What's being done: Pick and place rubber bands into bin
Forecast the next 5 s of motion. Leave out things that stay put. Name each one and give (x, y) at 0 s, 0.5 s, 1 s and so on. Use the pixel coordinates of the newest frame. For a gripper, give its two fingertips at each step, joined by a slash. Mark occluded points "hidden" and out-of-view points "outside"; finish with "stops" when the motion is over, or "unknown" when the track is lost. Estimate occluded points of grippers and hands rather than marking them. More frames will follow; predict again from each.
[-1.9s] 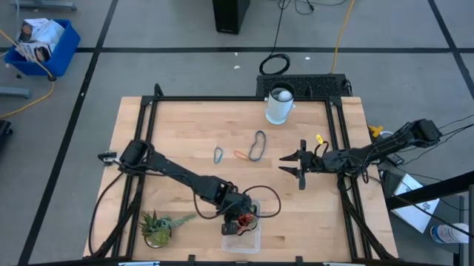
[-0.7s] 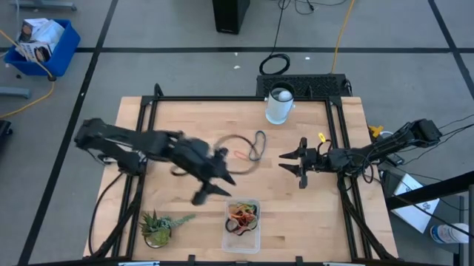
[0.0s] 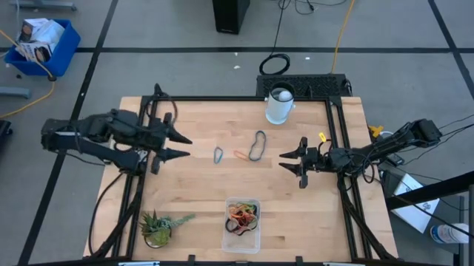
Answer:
small blue rubber band: (218, 155) (218, 155) (218, 155) (218, 155) hidden hidden hidden hidden (212, 132) (208, 132) (213, 160)
robot's left gripper: (193, 142)/(191, 153) (203, 151)/(202, 161) (210, 149)/(212, 157) (215, 152)/(220, 158) (218, 152)/(223, 158) (216, 156)/(221, 162) (218, 158)/(219, 159) (219, 157)/(219, 157) (220, 136)/(220, 136) (203, 129)/(203, 129) (212, 161)/(212, 161)

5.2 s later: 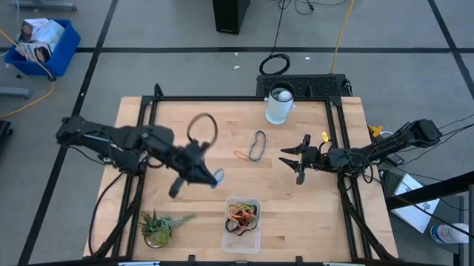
small blue rubber band: (217, 179) (230, 204) (238, 217) (235, 222) (233, 222) hidden (230, 219) stops
robot's left gripper: (217, 181)/(217, 181) (234, 211)/(234, 211) (237, 218)/(237, 218) (238, 215)/(238, 216) (239, 213)/(239, 218) (237, 213)/(238, 223) (239, 207)/(238, 218) (226, 191)/(219, 204) (194, 154)/(189, 169) (179, 144)/(175, 158) (179, 148)/(176, 159)
robot's right gripper: (279, 157)/(280, 150) (279, 157)/(280, 150) (281, 160)/(282, 154) (282, 160)/(284, 154) (282, 160)/(284, 154) (282, 160)/(283, 154) (283, 159)/(284, 153) (283, 157)/(285, 150) (279, 152)/(280, 145) (270, 143)/(272, 136) (261, 153)/(262, 147)

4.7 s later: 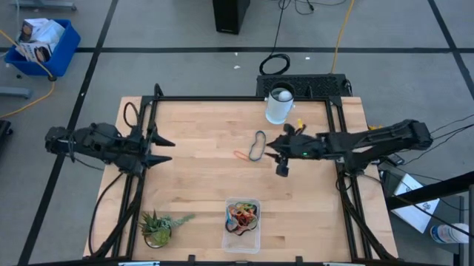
large teal rubber band: (258, 146) (258, 146) (258, 146) (258, 146) (258, 146) (258, 146) (258, 146) (257, 146) (255, 149) (263, 136) (257, 160)
robot's left gripper: (177, 145)/(173, 158) (181, 148)/(179, 159) (184, 146)/(183, 155) (183, 143)/(183, 153) stops
robot's right gripper: (265, 151)/(267, 144) (260, 157)/(261, 151) (259, 158)/(260, 151) (259, 160)/(260, 153) (258, 157)/(259, 151) (255, 163)/(255, 157) (253, 162)/(254, 156) (257, 162)/(258, 160) (253, 155)/(253, 155) (257, 139)/(257, 139) (254, 156)/(254, 156)

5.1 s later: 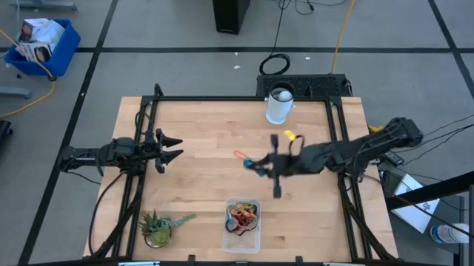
large teal rubber band: (254, 168) (239, 206) (236, 213) (237, 220) (239, 224) stops
robot's right gripper: (248, 164)/(248, 164) (236, 204)/(236, 204) (242, 221)/(242, 221) (239, 229)/(239, 229) (239, 230)/(238, 227) (235, 223)/(234, 213) (226, 215)/(225, 205) (224, 185)/(225, 175) (232, 163)/(234, 154) (228, 142)/(231, 134) (236, 163)/(238, 156)

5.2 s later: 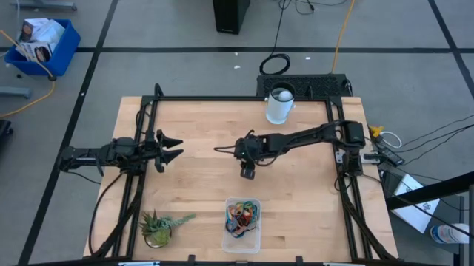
orange rubber band: hidden hidden hidden (241, 152) (240, 150) (255, 140) (254, 162) (247, 192) (241, 222) (240, 227) (240, 227)
robot's right gripper: (240, 164)/(242, 157) (243, 161)/(245, 154) (247, 162)/(249, 156) (248, 156)/(248, 156) (236, 152)/(236, 152) (255, 140)/(255, 140) (243, 180)/(243, 180) (244, 219)/(244, 219) (246, 224)/(246, 223) (244, 225)/(244, 219) (239, 208)/(239, 200)

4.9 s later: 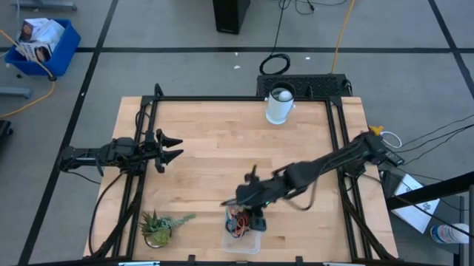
robot's left gripper: (183, 141)/(183, 150) (183, 141)/(183, 150) (181, 136)/(183, 144) stops
robot's right gripper: (239, 217)/(239, 209) (262, 178)/(260, 168) (281, 142)/(281, 134) (303, 136)/(304, 130) (305, 140)/(306, 134) (301, 141)/(302, 135) (299, 143)/(300, 137) stops

